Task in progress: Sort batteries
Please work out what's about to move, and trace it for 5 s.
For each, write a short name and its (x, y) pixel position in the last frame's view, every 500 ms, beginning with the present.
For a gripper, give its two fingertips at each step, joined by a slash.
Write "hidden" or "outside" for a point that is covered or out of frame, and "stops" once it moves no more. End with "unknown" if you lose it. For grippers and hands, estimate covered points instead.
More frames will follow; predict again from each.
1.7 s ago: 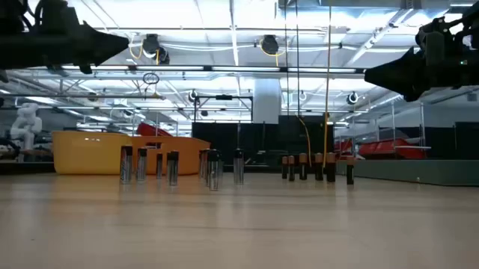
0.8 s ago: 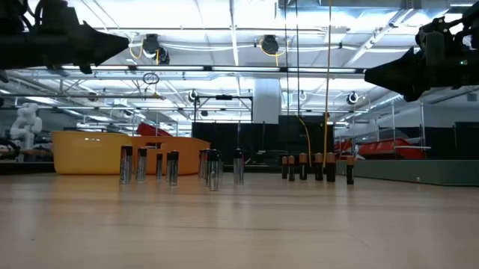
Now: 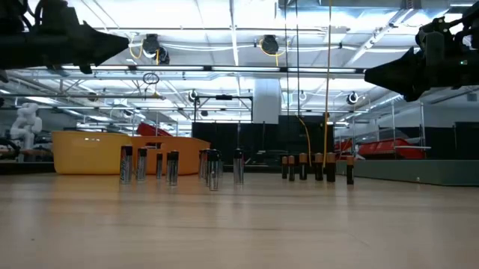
robot's left gripper: (128, 45)/(129, 42) (128, 45)/(129, 42) (128, 46)/(129, 42) (127, 60)/(129, 58) (130, 60)/(131, 55) (139, 65)/(137, 57) (145, 67)/(141, 57) (127, 93)/(119, 82) (125, 109)/(122, 104) (129, 131)/(131, 127) (130, 153)/(133, 152)
robot's right gripper: (366, 74)/(365, 78) (365, 73)/(365, 77) (365, 73)/(365, 77) (365, 69)/(365, 74) (367, 56)/(366, 65) (357, 68)/(356, 77) (342, 68)/(344, 75) (309, 53)/(313, 59) (310, 55)/(314, 60) (315, 54)/(319, 59) (315, 56)/(319, 61)

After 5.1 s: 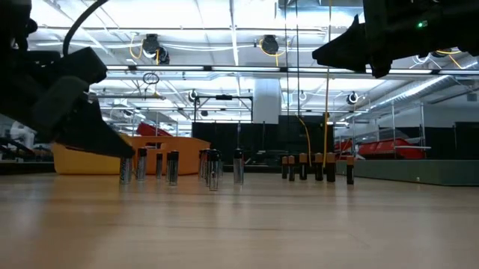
silver and black battery: (126, 164) (128, 164) (124, 141) (113, 110) hidden hidden hidden hidden hidden hidden hidden
robot's left gripper: (129, 156)/(133, 155) (130, 165)/(131, 165) (128, 147)/(129, 146) (114, 103)/(116, 102) (108, 106)/(111, 106) (105, 107)/(115, 108) (125, 119)/(126, 116) (131, 138)/(131, 135) (133, 162)/(133, 163) (143, 165)/(145, 166) (149, 170)/(150, 170)

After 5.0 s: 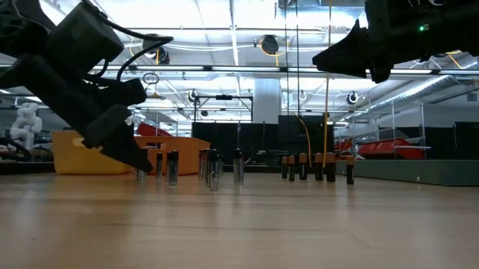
silver and black battery: (142, 164) (126, 141) (109, 117) hidden hidden hidden hidden hidden hidden hidden hidden
slim silver and black battery: (159, 166) (159, 166) (159, 166) (159, 166) (159, 166) (159, 166) (159, 166) (165, 152) (148, 125) hidden hidden
robot's left gripper: (149, 170)/(150, 170) (137, 140)/(139, 140) (113, 114)/(116, 114) (101, 121)/(112, 120) (137, 121)/(139, 116) (156, 140)/(158, 139) (162, 156)/(166, 157) (167, 164)/(168, 164) (152, 122)/(152, 122) (117, 116)/(119, 116) (142, 101)/(145, 96)

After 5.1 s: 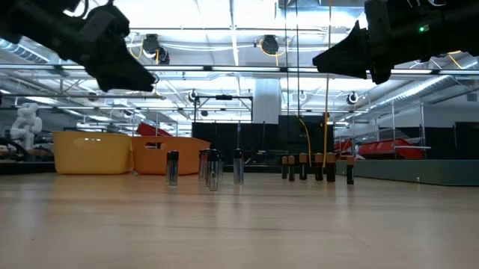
slim silver and black battery: (169, 167) (169, 167) (169, 167) (161, 151) (154, 136) (135, 119) hidden hidden hidden hidden hidden
robot's left gripper: (153, 89)/(155, 81) (172, 118)/(172, 112) (175, 148)/(175, 147) (172, 169)/(173, 170) (172, 155)/(172, 155) (141, 109)/(142, 108) (109, 119)/(113, 118) (126, 111)/(130, 110) (150, 111)/(149, 107) (157, 146)/(153, 141) (175, 155)/(171, 150)
robot's right gripper: (315, 62)/(319, 68) (315, 62)/(319, 67) (315, 62)/(319, 67) (315, 62)/(319, 67) (315, 63)/(319, 68) (315, 63)/(319, 68) (315, 63)/(319, 69) (315, 63)/(319, 69) (318, 75)/(322, 79) stops

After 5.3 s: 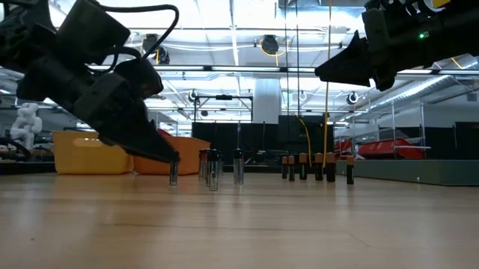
slim silver and black battery: (174, 168) (174, 168) (164, 137) (118, 111) (99, 121) hidden hidden hidden hidden hidden hidden
copper and black battery: (350, 170) (350, 170) (350, 170) (350, 170) (350, 170) (350, 170) (338, 158) (308, 128) (278, 97) (231, 98) (179, 107)
robot's left gripper: (179, 162)/(176, 157) (184, 163)/(183, 161) (174, 127)/(175, 126) (121, 108)/(122, 108) (99, 121)/(108, 122) (112, 107)/(122, 109) (112, 106)/(122, 108) (112, 108)/(122, 109) (112, 111)/(121, 112) (113, 111)/(121, 113) (112, 116)/(119, 118)
robot's right gripper: (317, 73)/(322, 77) (317, 73)/(322, 77) (318, 73)/(322, 78) (318, 76)/(322, 81) (326, 102)/(330, 104) (351, 136)/(357, 136) (350, 169)/(357, 166) (344, 179)/(346, 179) (282, 114)/(282, 114) (208, 101)/(209, 101) (164, 105)/(165, 106)

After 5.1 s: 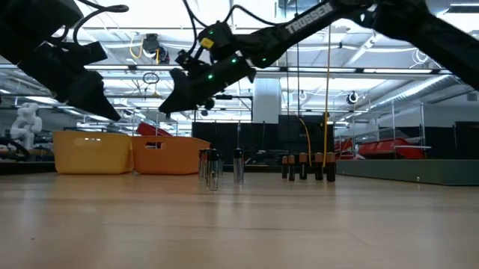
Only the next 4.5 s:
orange plastic bin: (171, 155) (171, 155) (182, 152) stops
robot's left gripper: (112, 116)/(119, 118) (119, 106)/(128, 107) (125, 101)/(131, 97) (127, 95)/(132, 90) (131, 96)/(132, 93) (137, 97)/(141, 93) (139, 95)/(143, 91) (139, 95)/(142, 91) (139, 95)/(142, 92) (137, 98)/(140, 94)
robot's right gripper: (160, 108)/(162, 109) (170, 124)/(174, 123) (189, 144)/(191, 143) (197, 111)/(198, 110) (254, 110)/(255, 109) (312, 129)/(314, 128) (323, 139)/(328, 137) (323, 150)/(329, 150) (327, 171)/(331, 170) (318, 168)/(319, 168)

